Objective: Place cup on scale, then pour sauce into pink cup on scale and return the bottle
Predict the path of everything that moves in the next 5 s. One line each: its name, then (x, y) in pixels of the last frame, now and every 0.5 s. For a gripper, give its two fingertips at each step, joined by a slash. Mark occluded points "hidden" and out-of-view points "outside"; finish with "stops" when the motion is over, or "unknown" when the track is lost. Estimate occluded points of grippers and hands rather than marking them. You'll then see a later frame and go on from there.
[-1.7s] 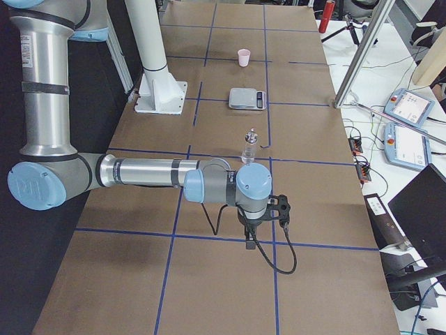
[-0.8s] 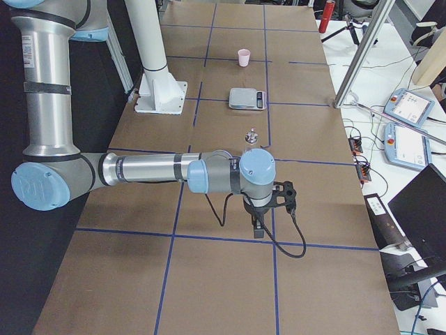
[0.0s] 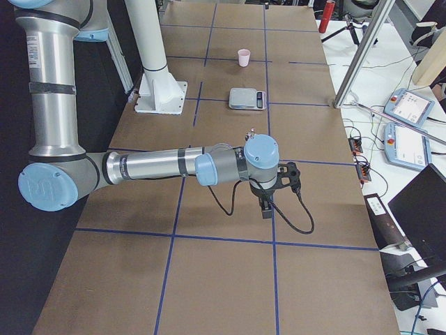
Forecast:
pink cup: (244, 58) (244, 58) (244, 58) (244, 58) (244, 58) (244, 58) (244, 58) (245, 56) (246, 53) (245, 65) (244, 76)
robot's left gripper: (270, 7)/(268, 11) (255, 26)/(257, 32) (248, 38)/(250, 44) (246, 42)/(248, 49) (244, 45)/(246, 52) (243, 47)/(245, 54) (243, 52)/(244, 56) (244, 53)/(244, 54) (250, 48)/(250, 48) (251, 56)/(251, 56) (244, 75)/(244, 76)

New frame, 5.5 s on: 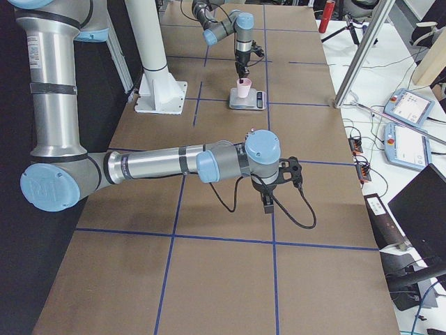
robot's left gripper: (242, 84)/(242, 84) (243, 84)/(243, 84) (244, 84)/(244, 84) (243, 81)/(246, 85) (244, 63)/(250, 69) (254, 40)/(260, 46) (260, 26)/(264, 31) (264, 13)/(266, 20) (268, 2)/(266, 11) outside/(266, 9) (273, 3)/(267, 11)
robot's right gripper: (264, 184)/(268, 208) (264, 183)/(268, 207) (264, 183)/(269, 207) (264, 182)/(268, 206) (261, 167)/(264, 191) (238, 126)/(237, 149) (227, 106)/(223, 126) (224, 110)/(218, 126) (225, 120)/(220, 134) (235, 132)/(231, 147) (241, 137)/(238, 150)

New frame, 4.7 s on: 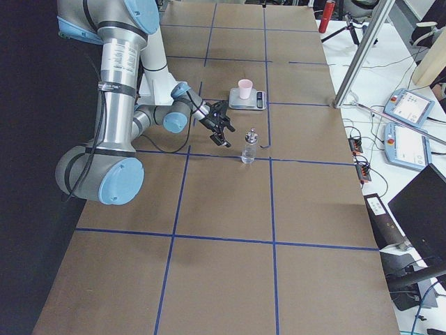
clear glass sauce bottle: (249, 147) (249, 147) (249, 147) (249, 147) (256, 142) (261, 130) (261, 109) (250, 92) (251, 89) (252, 90) (253, 93)
robot's left gripper: (272, 1)/(267, 10) (273, 3)/(267, 12) (273, 3)/(268, 12) (273, 3)/(268, 12) (274, 3)/(269, 12) (274, 2)/(269, 11) outside/(270, 9) outside/(269, 3) outside/(265, 1) stops
robot's right gripper: (237, 134)/(233, 148) (243, 139)/(240, 152) (247, 141)/(244, 154) (255, 143)/(252, 155) (262, 146)/(261, 155) (268, 129)/(269, 138) (263, 105)/(266, 111) (255, 97)/(258, 96) (256, 96)/(259, 90) (258, 99)/(261, 90) (259, 101)/(262, 90)

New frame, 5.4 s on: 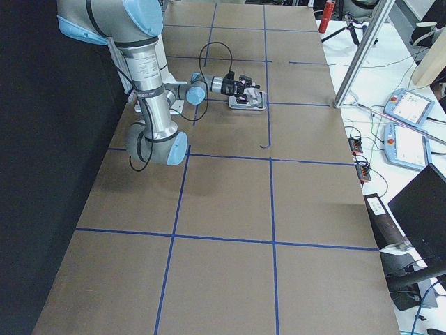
clear glass sauce bottle: (254, 94) (253, 91) (253, 88) (251, 88) (250, 93) (249, 97) (251, 98) (253, 100) (253, 116) (253, 131) (254, 138)
robot's right gripper: (258, 99)/(261, 88) (258, 93)/(260, 81) (258, 91)/(260, 79) (257, 96)/(259, 83) (256, 99)/(258, 89) (255, 100)/(257, 92) (254, 95)/(257, 92) (259, 101)/(261, 106) (260, 118)/(262, 126) (259, 132)/(260, 141) (261, 138)/(262, 147)

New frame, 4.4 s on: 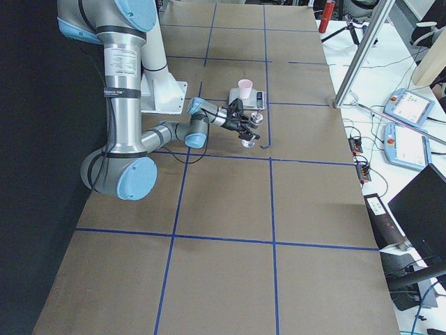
clear glass sauce bottle: (252, 130) (254, 136) (255, 142) (254, 146) stops
robot's right gripper: (259, 129)/(260, 138) (260, 138)/(262, 147) (261, 140)/(262, 150) (261, 144)/(262, 153) (261, 142)/(262, 152) (259, 139)/(261, 153) (255, 142)/(258, 156) (250, 140)/(253, 154) (233, 138)/(236, 152) (224, 138)/(226, 153) (227, 135)/(230, 153)

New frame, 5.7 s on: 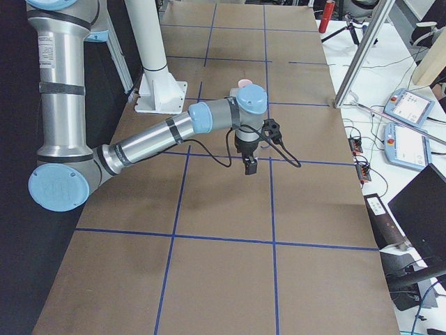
robot's left gripper: outside/(270, 0) outside/(269, 1) outside/(262, 2) outside stops
robot's right gripper: (240, 152)/(247, 172) (242, 193)/(251, 215) (242, 210)/(249, 234) (246, 220)/(251, 245) (251, 211)/(252, 236) (251, 210)/(252, 234) stops

